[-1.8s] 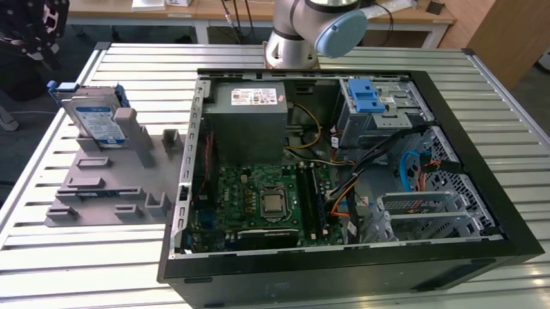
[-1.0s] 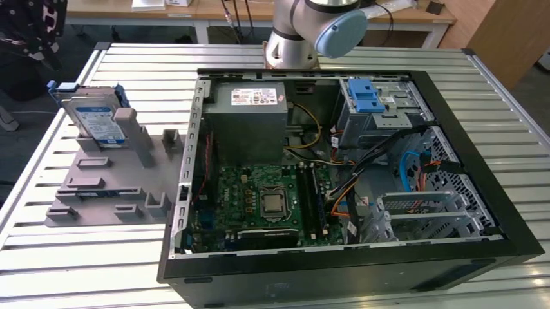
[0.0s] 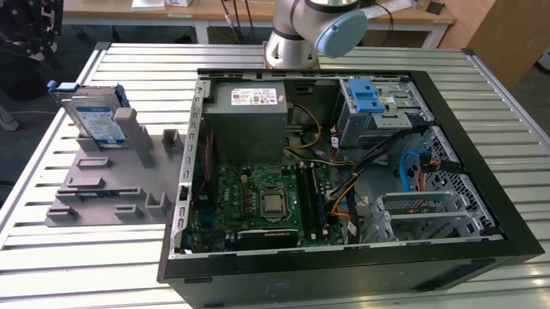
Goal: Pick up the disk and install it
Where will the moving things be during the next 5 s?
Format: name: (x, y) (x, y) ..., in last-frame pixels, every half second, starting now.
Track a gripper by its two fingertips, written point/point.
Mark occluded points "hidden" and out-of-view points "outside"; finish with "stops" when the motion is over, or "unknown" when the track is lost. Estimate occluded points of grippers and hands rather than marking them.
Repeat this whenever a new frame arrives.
gripper: (53, 69)/(52, 69) (52, 69)/(52, 70) (52, 70)/(52, 71) (57, 69)/(52, 74) (60, 67)/(50, 79) (64, 64)/(47, 86) (65, 67)/(51, 89) (68, 71)/(54, 93) (70, 74)/(56, 97) stops

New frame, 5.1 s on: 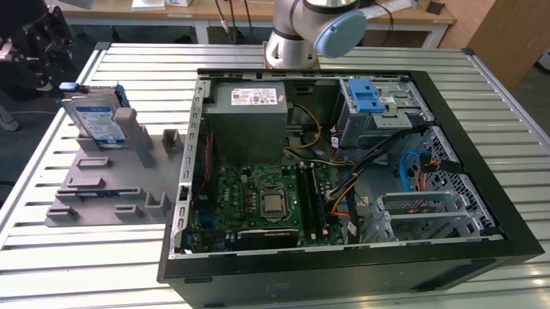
gripper: (70, 75)/(56, 98) (71, 76)/(57, 98) (71, 80)/(58, 102) (73, 83)/(60, 105) (74, 87)/(63, 105) (75, 89)/(64, 107) (76, 91)/(66, 109) (77, 92)/(67, 110) (78, 92)/(68, 110) (79, 93)/(69, 111) (79, 97)/(72, 110)

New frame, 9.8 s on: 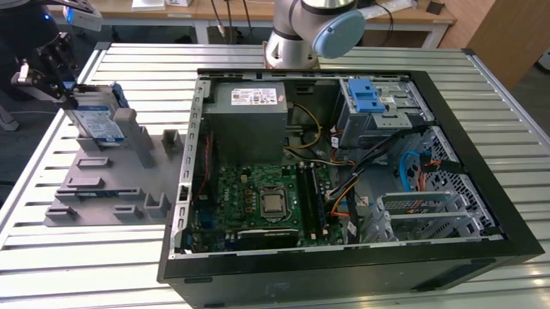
hard disk in blue caddy: (97, 117) (96, 116) (96, 115) (95, 114) (95, 114) (95, 112) (94, 110) (93, 108) (92, 106) stops
gripper: (76, 98)/(70, 109) (75, 98)/(69, 108) (75, 96)/(68, 107) (75, 96)/(68, 107) (74, 96)/(68, 106) (73, 93)/(67, 104) (71, 91)/(65, 102) (70, 89)/(63, 99) (68, 86)/(61, 97) (67, 84)/(60, 94) (65, 82)/(59, 92)

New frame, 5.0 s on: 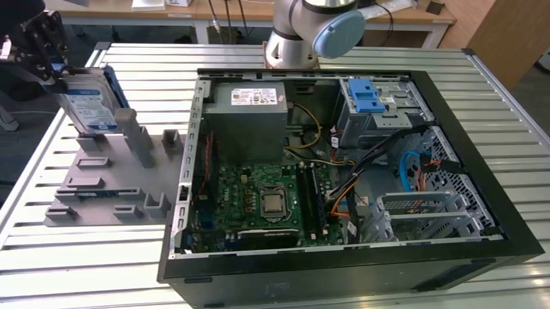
hard disk in blue caddy: (89, 102) (89, 100) (88, 99) (87, 97) (86, 95) (85, 94) (84, 92) (84, 91) (82, 89) (82, 87) (80, 84)
gripper: (65, 82)/(59, 92) (64, 80)/(57, 90) (63, 78)/(56, 88) (62, 76)/(55, 86) (60, 74)/(53, 85) (59, 72)/(52, 83) (58, 70)/(51, 81) (57, 68)/(50, 79) (55, 66)/(48, 77) (54, 64)/(46, 74) (52, 61)/(44, 72)

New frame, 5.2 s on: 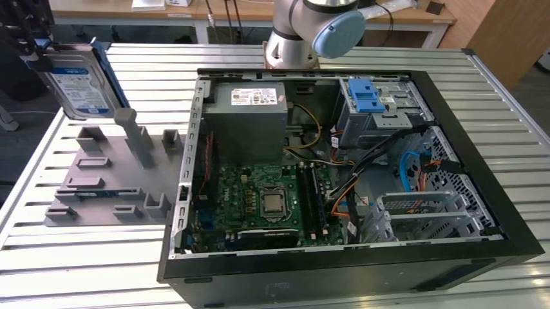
hard disk in blue caddy: (80, 83) (79, 81) (77, 78) (76, 76) (75, 74) (74, 72) (72, 69) (71, 66) (70, 63) (68, 61) (67, 58)
gripper: (51, 60)/(44, 71) (50, 58)/(42, 68) (48, 55)/(40, 65) (46, 52)/(38, 63) (45, 50)/(36, 60) (43, 47)/(34, 57) (41, 44)/(32, 54) (39, 41)/(30, 51) (37, 38)/(28, 48) (35, 35)/(26, 45) (33, 32)/(24, 42)

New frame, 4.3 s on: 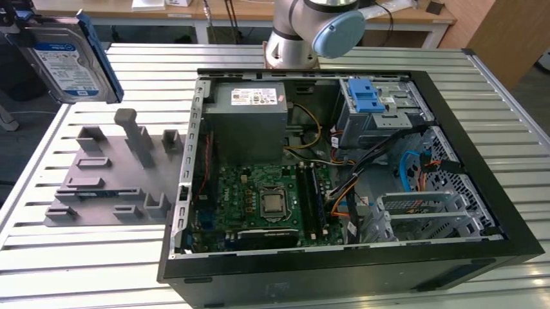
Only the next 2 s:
hard disk in blue caddy: (69, 62) (67, 59) (66, 57) (65, 54) (63, 52)
gripper: (36, 36)/(27, 47) (34, 33)/(25, 44) (32, 30)/(23, 41) (30, 27)/(21, 38) (28, 24)/(19, 35)

